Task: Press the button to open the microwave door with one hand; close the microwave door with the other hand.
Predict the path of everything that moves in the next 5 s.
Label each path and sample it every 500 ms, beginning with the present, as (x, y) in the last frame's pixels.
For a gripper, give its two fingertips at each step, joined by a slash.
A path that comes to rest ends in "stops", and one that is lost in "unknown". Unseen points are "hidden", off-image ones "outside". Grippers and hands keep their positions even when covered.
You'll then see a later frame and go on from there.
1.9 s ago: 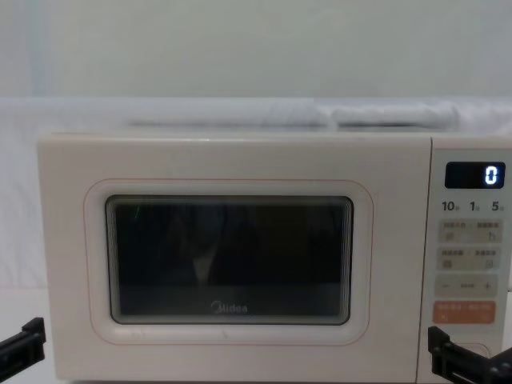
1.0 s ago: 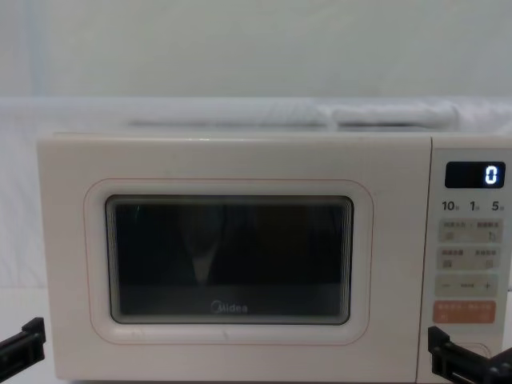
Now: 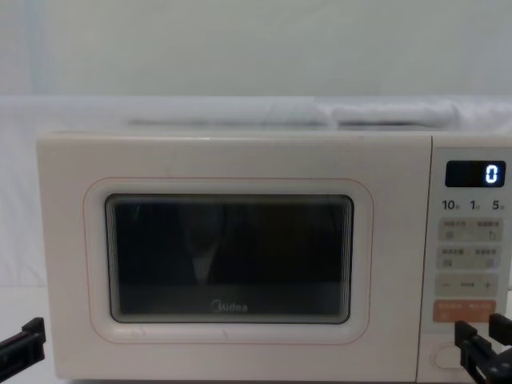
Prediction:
right gripper: (462, 332)/(494, 324) (479, 333)/(486, 332) (481, 349)/(488, 348) (471, 376)/(479, 375) (464, 382)/(472, 382) (459, 369)/(467, 367) (454, 361)/(462, 359) (455, 357)/(463, 356) (457, 358)/(464, 356) (455, 357)/(462, 356) (451, 352)/(458, 351)

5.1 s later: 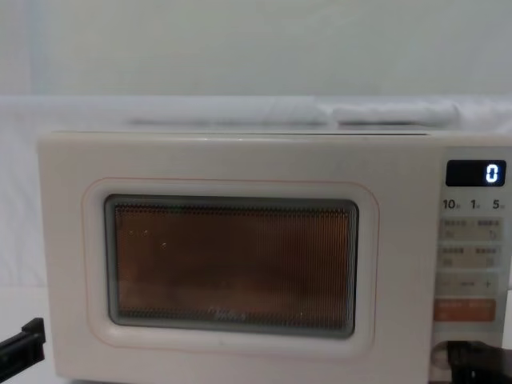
cream microwave door: (238, 263) (206, 286) (34, 280) stops
right gripper: (450, 351)/(458, 350) (448, 350)/(455, 348) (461, 354)/(468, 353) (471, 356)/(479, 354) (480, 358)/(487, 355) outside outside outside outside (510, 295)/(510, 294) (510, 296)/(510, 294)

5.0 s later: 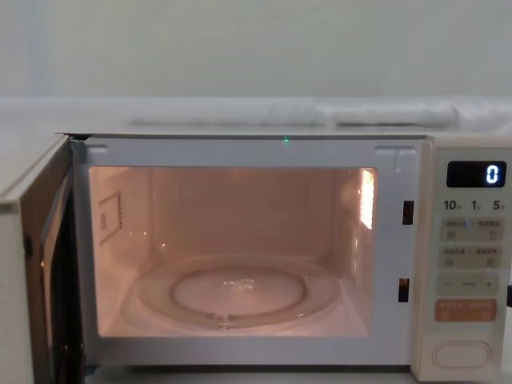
cream microwave door: (30, 280) (30, 280) (30, 280) (30, 280) (30, 280) (30, 280) (30, 280) (30, 280) (30, 280) (30, 280) (64, 281)

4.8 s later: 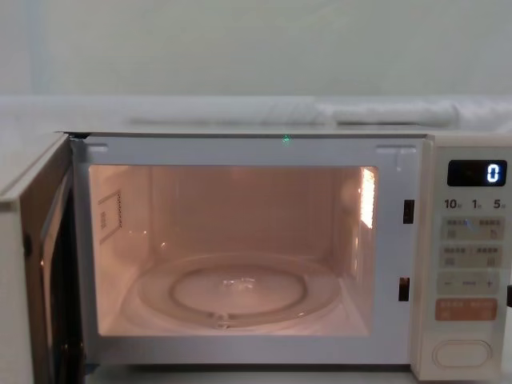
cream microwave door: (30, 280) (115, 282) (200, 284) (240, 281) (246, 274) (245, 268) (243, 265) (241, 262) (239, 260) stops
left gripper: outside outside (182, 182)/(175, 176) (228, 179)/(220, 174) (294, 174)/(286, 170) (340, 167)/(333, 163) (379, 153)/(371, 150) (403, 147)/(394, 144) (404, 153)/(395, 150) (398, 153)/(389, 150) (384, 143)/(375, 140)

